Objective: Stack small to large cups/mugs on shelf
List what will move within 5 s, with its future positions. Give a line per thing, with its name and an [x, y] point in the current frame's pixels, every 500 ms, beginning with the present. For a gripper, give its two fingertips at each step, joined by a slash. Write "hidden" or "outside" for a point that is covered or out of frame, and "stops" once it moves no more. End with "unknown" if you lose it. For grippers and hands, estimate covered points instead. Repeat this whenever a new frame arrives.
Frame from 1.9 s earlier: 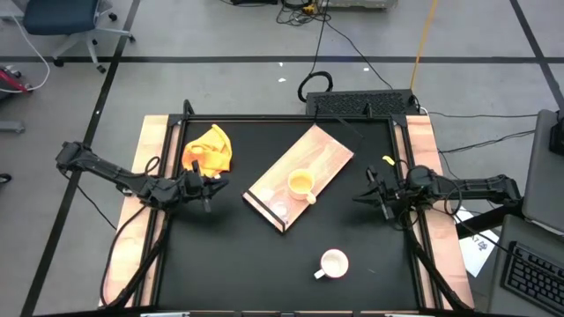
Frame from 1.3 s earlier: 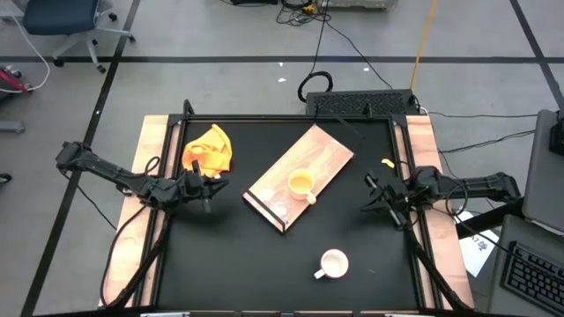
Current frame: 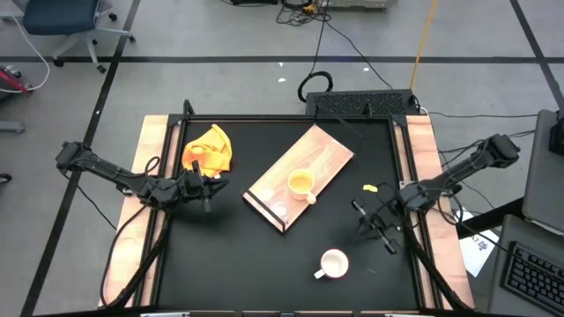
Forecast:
right gripper: [353, 240]/[354, 241] [345, 257]/[347, 259] [343, 261]/[344, 263] [338, 261]/[339, 263] [337, 259]/[338, 261] [345, 252]/[349, 254] [346, 252]/[351, 254] [346, 252]/[353, 255] [346, 253]/[354, 256] [341, 259]/[345, 266] [342, 259]/[346, 267]

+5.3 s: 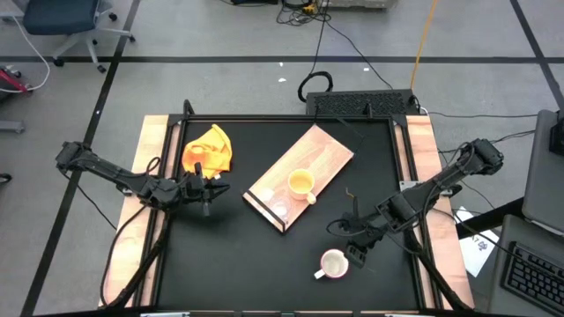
white patterned mug: [333, 264] [333, 264] [335, 264] [337, 265] [339, 265] [344, 267] [348, 269] [348, 265] [348, 261] [349, 253] [350, 241]
right gripper: [345, 254]/[353, 262] [339, 252]/[350, 261] [340, 254]/[350, 262] [340, 257]/[349, 263] [341, 260]/[349, 264] [346, 261]/[352, 265] [351, 262]/[355, 265] [352, 259]/[356, 261] [353, 256]/[357, 258] [354, 248]/[357, 249] [354, 236]/[358, 238]

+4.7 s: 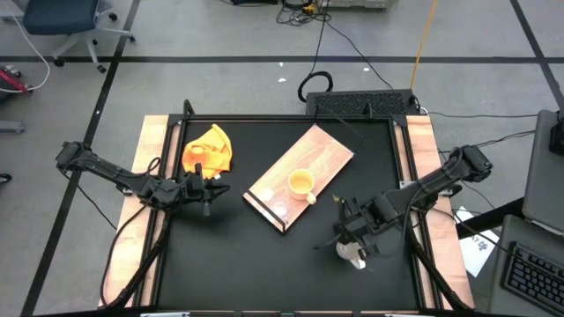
white patterned mug: [350, 248] [350, 237] [350, 234] [349, 228] [352, 208] [345, 195] [342, 179] [338, 171] [333, 164] stops
right gripper: [354, 243]/[358, 245] [354, 231]/[358, 233] [354, 228]/[358, 230] [354, 222]/[357, 224] [355, 202]/[359, 203] [348, 188]/[352, 190] [345, 173]/[348, 174] [339, 165]/[343, 167] [334, 157]/[338, 159] stops

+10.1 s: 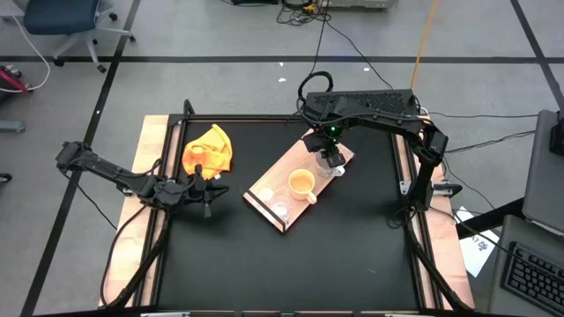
right gripper: [330, 156]/[335, 158] [323, 153]/[333, 161] [322, 152]/[332, 162] [325, 150]/[332, 161] [329, 148]/[332, 160] [329, 148]/[332, 160] [330, 149]/[333, 157] [333, 150]/[337, 154] [338, 150]/[341, 153] [353, 153]/[354, 156] [355, 161]/[356, 163]

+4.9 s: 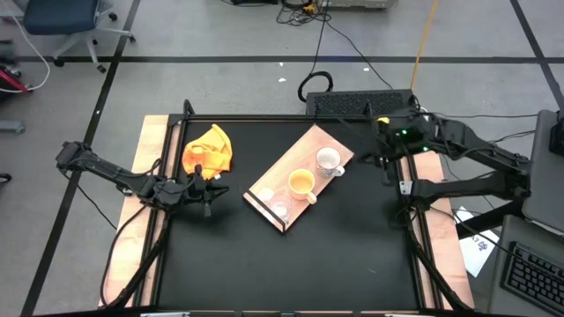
left gripper: [229, 188]/[229, 189] [229, 187]/[229, 189] [229, 187]/[229, 188] [229, 185]/[229, 187] [230, 179]/[230, 181] [232, 169]/[232, 171] [227, 178]/[227, 179] [223, 186]/[223, 188] [220, 193]/[220, 195] [221, 195]/[221, 197] [223, 197]/[223, 199]
right gripper: [356, 158]/[357, 161] [353, 169]/[354, 171] [351, 180]/[351, 181] [347, 190]/[347, 191] [348, 191]/[348, 193] [350, 191]/[350, 192] [352, 193]/[352, 194] stops

